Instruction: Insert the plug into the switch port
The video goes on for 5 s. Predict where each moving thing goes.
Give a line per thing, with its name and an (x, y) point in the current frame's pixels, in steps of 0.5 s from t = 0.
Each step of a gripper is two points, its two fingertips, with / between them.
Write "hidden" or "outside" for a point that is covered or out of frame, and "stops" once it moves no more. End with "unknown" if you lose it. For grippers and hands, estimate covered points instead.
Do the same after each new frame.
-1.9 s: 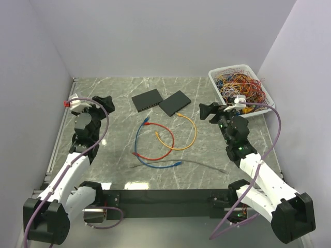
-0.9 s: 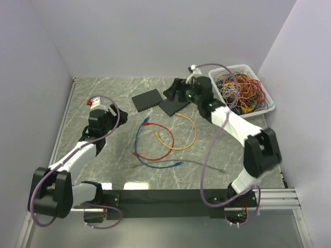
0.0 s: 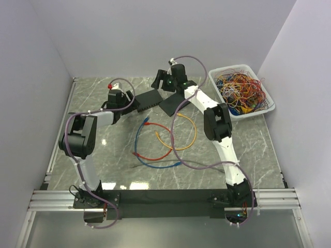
black network switch: (147, 100) (147, 100) (147, 100) (147, 100) (147, 101) (138, 115) (135, 124) stops
robot's left gripper: (130, 108)/(139, 104) (133, 105)/(142, 101) (137, 106)/(145, 102) (130, 89)/(139, 85) (133, 101)/(141, 97) (123, 115)/(131, 110) (119, 132)/(128, 125) (114, 127)/(125, 118) (129, 144)/(139, 139) (134, 145)/(140, 142) (137, 143)/(137, 143)
robot's right gripper: (152, 86)/(163, 89) (152, 90)/(161, 94) (148, 96)/(155, 100) (157, 87)/(164, 91) (157, 96)/(162, 99) (144, 106)/(149, 109) (134, 111)/(140, 113) (144, 100)/(158, 101) (167, 128)/(179, 132) (168, 130)/(181, 133) (169, 129)/(180, 130)

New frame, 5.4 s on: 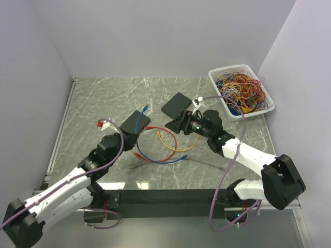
blue ethernet cable: (151, 142) (152, 145) (153, 148) (154, 150) (158, 152) (167, 159) (169, 161) (168, 162) (167, 164) (167, 167) (165, 167)
robot's left gripper: (137, 134)/(137, 134) (138, 136)/(138, 136) (140, 138)/(140, 138) (141, 138)/(141, 138) (146, 142)/(150, 142) (132, 134)/(137, 134) (133, 134)/(138, 134) (132, 133)/(137, 133) (130, 133)/(135, 132) (126, 131)/(133, 132) (132, 135)/(136, 138)
robot's right gripper: (165, 125)/(173, 125) (157, 116)/(161, 117) (150, 112)/(153, 114) (142, 112)/(143, 112) (140, 116)/(140, 116) (146, 130)/(146, 130) (144, 139)/(145, 139) (141, 133)/(141, 132) (144, 133)/(144, 133) (137, 146)/(137, 146) (141, 147)/(141, 147)

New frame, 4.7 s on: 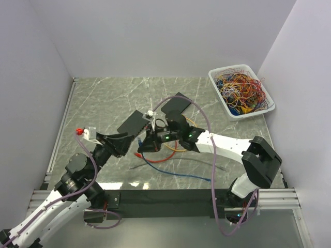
blue ethernet cable: (167, 168) (164, 167) (163, 167) (162, 167) (162, 166) (162, 164) (162, 162) stops
robot's left gripper: (127, 132)/(133, 134) (138, 135)/(142, 138) (140, 135)/(143, 137) (144, 136)/(145, 137) (138, 133)/(138, 133) (132, 130)/(132, 130) stops
robot's right gripper: (138, 150)/(138, 150) (142, 149)/(142, 149) (141, 150)/(141, 150) (141, 152)/(141, 152) (137, 145)/(140, 139) (138, 137)/(145, 131) (135, 137)/(141, 132) (133, 137)/(137, 133) (133, 137)/(137, 134) (132, 139)/(136, 136) (133, 138)/(134, 137)

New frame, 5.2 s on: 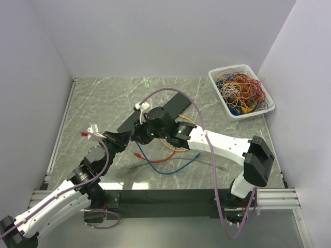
blue ethernet cable: (163, 161) (172, 161) (177, 159) (176, 156) (175, 153) (174, 152) (173, 152) (173, 152) (172, 150) (171, 149) (170, 148)
robot's left gripper: (130, 131)/(131, 131) (122, 135)/(131, 129) (112, 124)/(121, 118) (116, 121)/(124, 115) (119, 120)/(125, 115) (113, 116)/(122, 111) (112, 122)/(120, 118) (118, 125)/(126, 121) (120, 122)/(128, 119) stops
robot's right gripper: (132, 138)/(134, 138) (143, 143)/(144, 143) (148, 146)/(149, 145) (145, 141)/(146, 140) (144, 139)/(145, 138) (143, 140)/(144, 139) (143, 140)/(145, 139) (144, 139)/(145, 139) (140, 137)/(141, 136) stops

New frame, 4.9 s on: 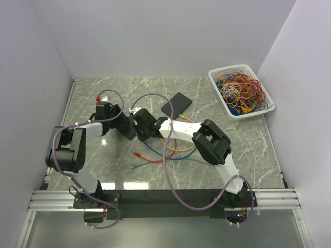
black network switch: (132, 124) (132, 123) (132, 123) (132, 123) (133, 121) (135, 120) (135, 122) (134, 126) (135, 129) (136, 132) (136, 133)
blue ethernet cable: (170, 148) (169, 148) (169, 147) (169, 147) (169, 145) (171, 143) (172, 143) (172, 143) (175, 143) (178, 143) (179, 143)
red ethernet cable: (160, 146) (160, 146) (160, 146) (160, 146) (160, 146) (160, 146) (160, 146) (160, 146) (163, 146) (167, 147) (168, 147)
robot's left gripper: (120, 122)/(128, 119) (120, 122)/(127, 118) (121, 121)/(128, 118) (122, 120)/(129, 117) (123, 118)/(130, 116) (125, 118)/(132, 115) (126, 121)/(133, 118) (124, 124)/(131, 121) (126, 128)/(133, 125) (128, 133)/(136, 131) (129, 132)/(137, 131)
robot's right gripper: (140, 138)/(141, 138) (138, 140)/(139, 139) (138, 139)/(139, 138) (138, 137)/(139, 137) (140, 134)/(141, 134) (141, 133)/(142, 132) (140, 137)/(141, 136) (140, 138)/(141, 138) (144, 141)/(145, 140) (147, 143)/(148, 142) (147, 144)/(147, 144)

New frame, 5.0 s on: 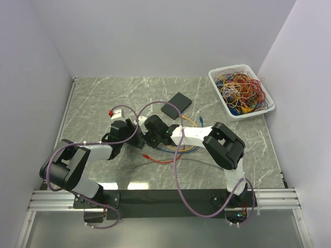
black network switch: (136, 133) (137, 135) (135, 136) (130, 138) (129, 138) (128, 137) stops
blue ethernet cable: (179, 143) (179, 143) (177, 144) (172, 148) stops
yellow ethernet cable: (182, 136) (182, 136) (181, 136) (178, 136) (177, 136) (177, 136) (176, 136) (176, 136) stops
robot's left gripper: (129, 132)/(137, 131) (128, 136)/(135, 134) (129, 136)/(135, 134) (137, 134)/(142, 133) (130, 136)/(138, 133) (131, 133)/(138, 129) (119, 131)/(128, 127) (115, 132)/(124, 128) stops
robot's right gripper: (147, 144)/(147, 144) (146, 145)/(147, 144) (144, 147)/(145, 146) (133, 148)/(134, 148) (132, 146)/(135, 141) (137, 133)/(144, 127) (154, 127)/(163, 122) (154, 129)/(161, 126) (153, 136)/(160, 133) (155, 137)/(155, 137) (154, 135)/(154, 135)

